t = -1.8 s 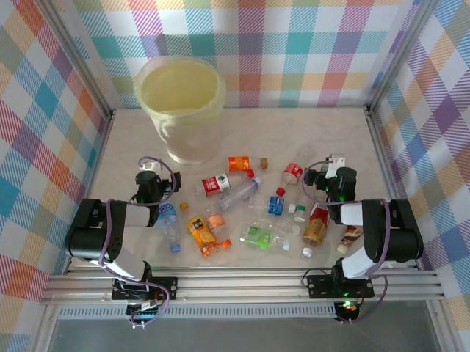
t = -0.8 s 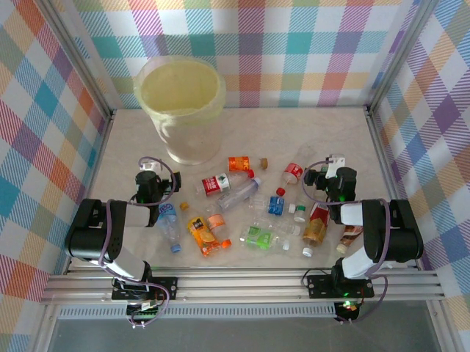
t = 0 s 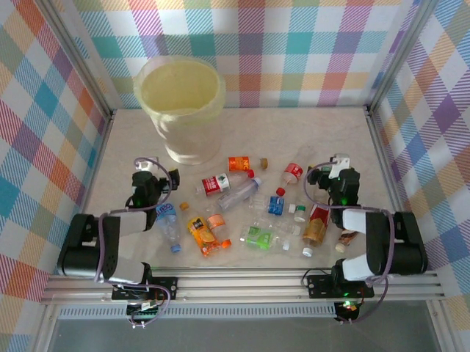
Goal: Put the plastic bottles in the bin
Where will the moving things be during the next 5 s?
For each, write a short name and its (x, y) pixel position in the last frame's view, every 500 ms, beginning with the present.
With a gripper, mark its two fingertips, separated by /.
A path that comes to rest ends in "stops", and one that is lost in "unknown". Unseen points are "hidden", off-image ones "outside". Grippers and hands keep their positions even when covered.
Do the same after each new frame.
robot's left gripper: (147, 172)/(172, 170) (148, 154)/(175, 151) (203, 150)/(228, 159) (231, 142)/(252, 156) (233, 161)/(252, 178) stops
robot's right gripper: (314, 165)/(339, 166) (319, 155)/(344, 160) (318, 161)/(342, 172) (315, 157)/(335, 169) (299, 154)/(316, 165) (295, 152)/(311, 162) (294, 157)/(309, 166) (291, 158)/(306, 167) (292, 157)/(305, 165) stops

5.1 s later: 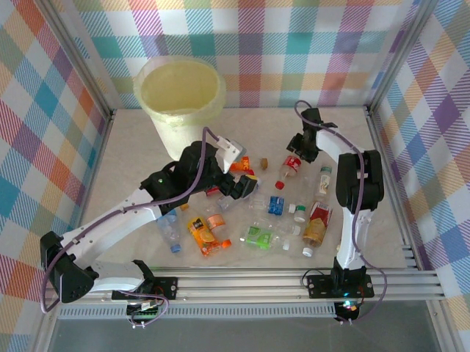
clear cola bottle with red label and red cap: (294, 161) (283, 148) (278, 145) (276, 150) (273, 150) (270, 149) (268, 148) (251, 136) (232, 121) (203, 77) (189, 64)
robot's left gripper: (233, 159)/(254, 178) (233, 160)/(254, 179) (235, 154)/(258, 170) (245, 165)/(267, 173) (256, 167)/(277, 174) (260, 164)/(279, 171) (266, 166)/(279, 170) (258, 164)/(271, 167) (233, 144)/(246, 146) (196, 96)/(212, 98) (182, 84)/(199, 86)
robot's right gripper: (291, 150)/(302, 157) (284, 133)/(296, 139) (272, 131)/(285, 135) (268, 133)/(281, 137) (266, 133)/(277, 137) (263, 132)/(274, 136) (263, 131)/(274, 135) (258, 132)/(278, 139) (267, 145)/(286, 141) (274, 158)/(294, 150) (276, 161)/(295, 152)

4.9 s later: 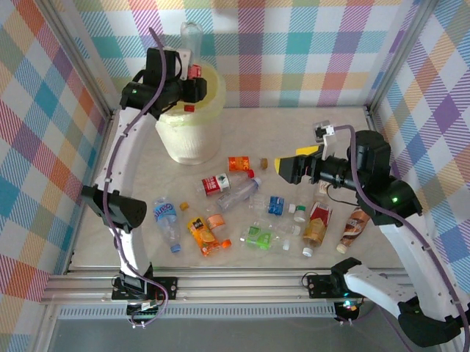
clear cola bottle with red label and red cap: (191, 66) (182, 60) (185, 72) (189, 85) hidden hidden hidden hidden hidden hidden hidden
robot's left gripper: (184, 84)/(200, 86) (173, 79)/(189, 80) (180, 87)/(195, 88) (185, 101)/(199, 102) (183, 100)/(201, 101) (174, 81)/(194, 82) (186, 115)/(208, 122) (199, 162)/(216, 175) (202, 176)/(216, 191) stops
robot's right gripper: (276, 160)/(296, 152) (275, 161)/(294, 154) (272, 161)/(292, 154) (270, 161)/(290, 155) (270, 161)/(290, 155) (271, 169)/(292, 167) (275, 173)/(298, 177) (268, 164)/(287, 180) (260, 153)/(275, 173) (259, 149)/(268, 170) (261, 154)/(266, 172)

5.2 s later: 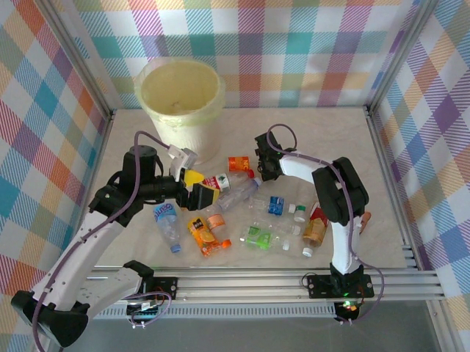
clear bottle with orange label and tan cap: (245, 164) (245, 164) (245, 164) (245, 158) (247, 152) (265, 144) (274, 150) (279, 166) (274, 175) (271, 177) (268, 175)
robot's left gripper: (204, 178)/(218, 192) (205, 179)/(219, 193) (205, 179)/(219, 193) (205, 180)/(219, 193) (205, 180)/(219, 193) (204, 181)/(220, 193) (216, 182)/(233, 193) (252, 182)/(268, 192) (264, 176)/(279, 183) (268, 178)/(279, 183) (264, 176)/(274, 180)
robot's right gripper: (261, 155)/(266, 172) (260, 155)/(264, 170) (260, 157)/(263, 168) (261, 156)/(263, 166) (266, 144)/(267, 153) (286, 128)/(289, 137) (285, 125)/(292, 131) (278, 140)/(288, 141) (269, 147)/(278, 147) (271, 145)/(280, 146) (263, 143)/(281, 146)

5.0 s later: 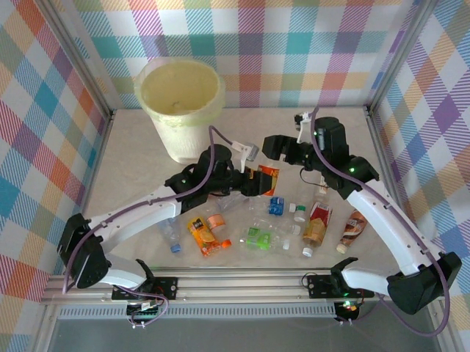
clear bottle with orange label and tan cap: (268, 175) (248, 166) (223, 131) (207, 85) (191, 75) (181, 92) (181, 99) hidden hidden hidden hidden
robot's left gripper: (265, 177)/(275, 181) (244, 170)/(255, 174) (220, 140)/(233, 143) (201, 93)/(216, 94) (185, 79)/(200, 79) (174, 94)/(187, 94) (174, 106)/(188, 105) (172, 107)/(190, 105) (172, 96)/(192, 92) (176, 98)/(194, 94) (208, 149)/(222, 153)
robot's right gripper: (264, 143)/(282, 146) (264, 150)/(285, 146) (275, 159)/(296, 149) (273, 158)/(294, 148) (274, 159)/(295, 151) (272, 163)/(293, 156) (271, 163)/(292, 157) (271, 165)/(292, 161) (270, 169)/(290, 165) (267, 176)/(288, 173) (273, 184)/(294, 187)

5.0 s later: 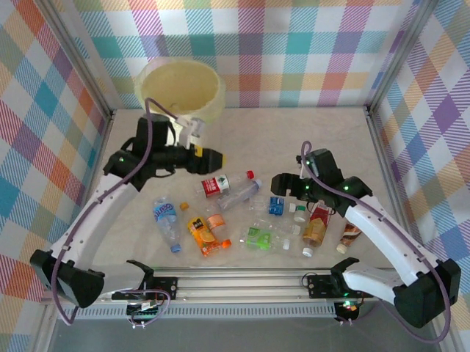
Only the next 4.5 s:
clear bottle with green neck band: (302, 200) (302, 200) (302, 200) (300, 198) (299, 198) (298, 197) (297, 193) (296, 180) (289, 170) (286, 169)
white-label bottle with green neck band: (323, 183) (323, 183) hidden hidden hidden hidden (330, 175) stops
amber tea bottle with red and gold label: (316, 228) (316, 228) (316, 228) (314, 221) (328, 233) (334, 237) (337, 239) stops
brown coffee bottle: (353, 230) (353, 230) (353, 230) (353, 230) (354, 230) (361, 235) (373, 244) (382, 251) (386, 257) hidden
robot's left gripper: (211, 154)/(225, 159) (220, 173)/(235, 184) (222, 175)/(237, 187) (224, 178)/(239, 189) (224, 178)/(239, 189) (224, 179)/(239, 190) (223, 180)/(239, 191) (225, 178)/(241, 186) (244, 180)/(260, 184) (254, 178)/(269, 180)
robot's right gripper: (274, 185)/(295, 189) (283, 189)/(305, 195) (294, 190)/(313, 197) (293, 188)/(310, 194) (291, 187)/(309, 192) (290, 182)/(307, 184) (291, 177)/(305, 177) (290, 161)/(304, 161) (282, 150)/(295, 152) (282, 151)/(294, 155)

